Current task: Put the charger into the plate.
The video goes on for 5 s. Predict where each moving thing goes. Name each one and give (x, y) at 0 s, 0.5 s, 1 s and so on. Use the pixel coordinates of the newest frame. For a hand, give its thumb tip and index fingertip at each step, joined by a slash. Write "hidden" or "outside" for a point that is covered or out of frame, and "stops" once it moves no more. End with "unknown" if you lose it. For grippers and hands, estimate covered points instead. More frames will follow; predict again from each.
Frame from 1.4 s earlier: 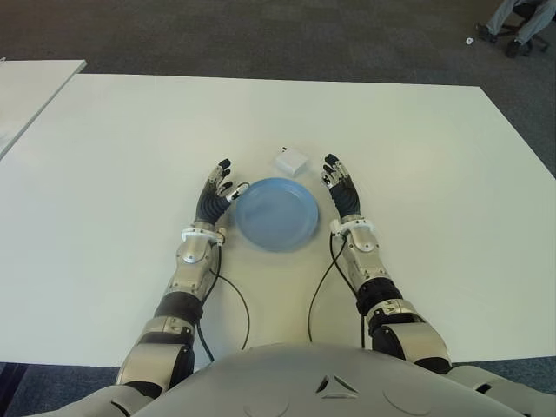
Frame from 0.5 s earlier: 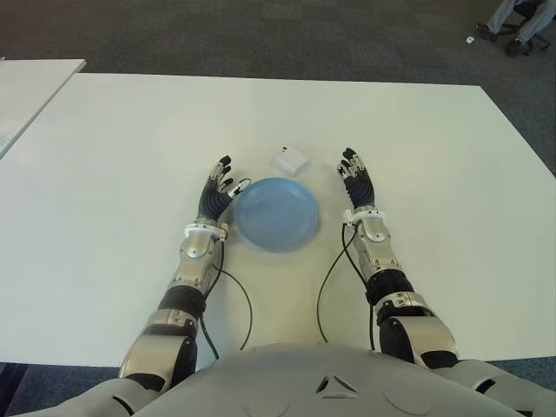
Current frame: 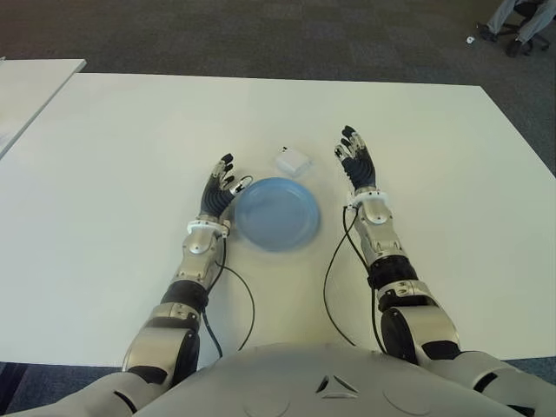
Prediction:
white charger: (292, 162) (292, 162) (292, 162) (292, 162) (292, 162) (293, 162) (296, 162) (307, 163) (316, 165) (331, 172) (350, 185)
right robot hand: (338, 150)/(347, 127) (324, 159)/(329, 126) (310, 167)/(310, 125) (306, 178)/(298, 134) (310, 190)/(295, 150) (313, 194)/(289, 156) (314, 192)/(288, 158) (320, 189)/(295, 153) (327, 186)/(302, 150) (333, 187)/(312, 149) (343, 202)/(325, 165)

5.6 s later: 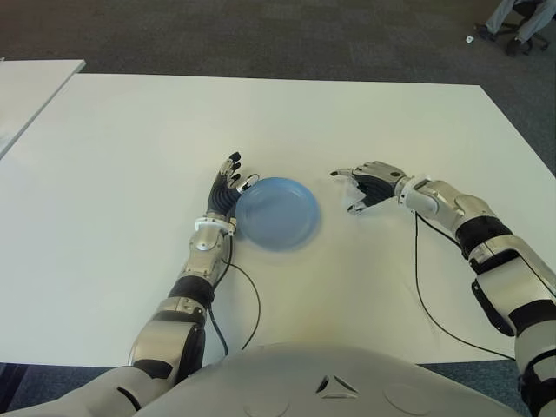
white charger: (357, 190) (355, 191) (348, 188) stops
right robot hand: (348, 209)/(331, 174) (348, 212)/(334, 174) (349, 209)/(336, 168) (349, 204)/(337, 162) (349, 203)/(338, 159) (348, 205)/(336, 161) (341, 204)/(332, 163) (331, 199)/(327, 165) (329, 198)/(328, 168) stops

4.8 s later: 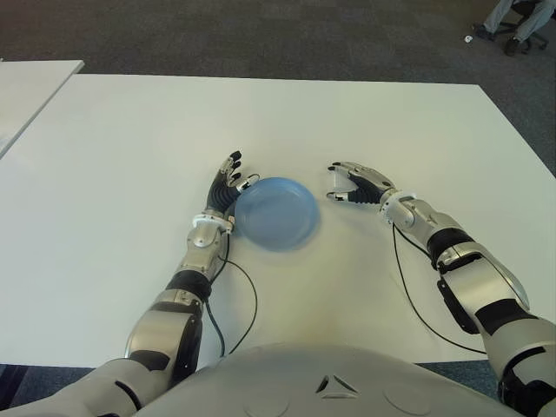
white charger: (347, 184) (347, 184) (350, 186) (353, 188) (354, 189) (354, 189) (357, 190) (365, 195) (373, 199) (378, 204) (384, 210)
right robot hand: (327, 195)/(328, 169) (327, 194)/(328, 168) (334, 196)/(336, 169) (341, 198)/(342, 171) (343, 201)/(344, 171) (345, 203)/(345, 169) (346, 204)/(348, 170) (346, 206)/(355, 177) (347, 208)/(361, 183) (347, 207)/(367, 186) (350, 207)/(371, 187)

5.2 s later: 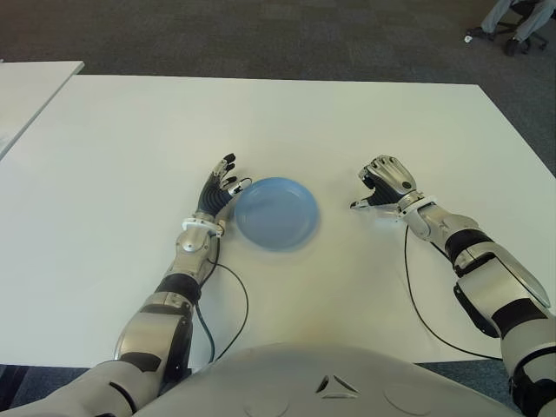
right robot hand: (350, 207)/(371, 187) (350, 205)/(369, 186) (348, 200)/(369, 182) (347, 188)/(375, 172) (352, 188)/(374, 170) (359, 191)/(370, 169) (374, 202)/(371, 167) (382, 207)/(377, 173) (390, 211)/(383, 178) (389, 212)/(382, 180) (387, 213)/(381, 183)

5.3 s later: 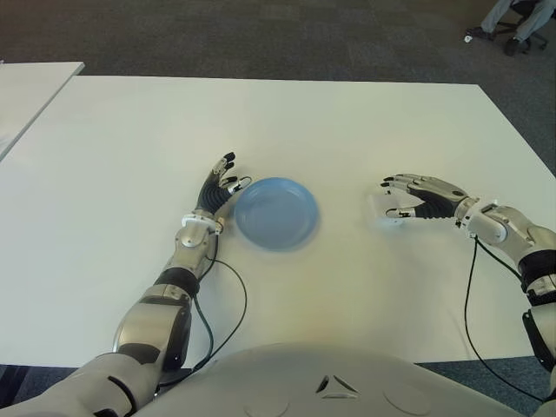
right robot hand: (386, 213)/(381, 184) (383, 212)/(378, 185) (380, 213)/(376, 187) (378, 218)/(375, 192) (377, 221)/(375, 192) (377, 222)/(375, 193) (378, 228)/(375, 193) (380, 233)/(375, 194) stops

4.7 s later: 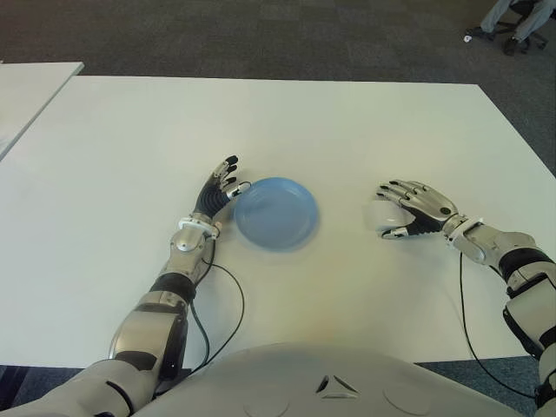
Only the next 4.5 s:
white charger: (388, 213) (388, 213) (389, 212) (393, 207) (395, 206) (398, 204) (401, 203) (399, 192) (387, 179) (375, 173)
right robot hand: (381, 235)/(377, 194) (382, 236)/(377, 194) (384, 236)/(379, 194) (386, 232)/(385, 192) (386, 229)/(388, 190) (387, 227)/(392, 189) (391, 226)/(393, 187) (395, 213)/(391, 174) (387, 200)/(380, 160) (374, 194)/(367, 154)

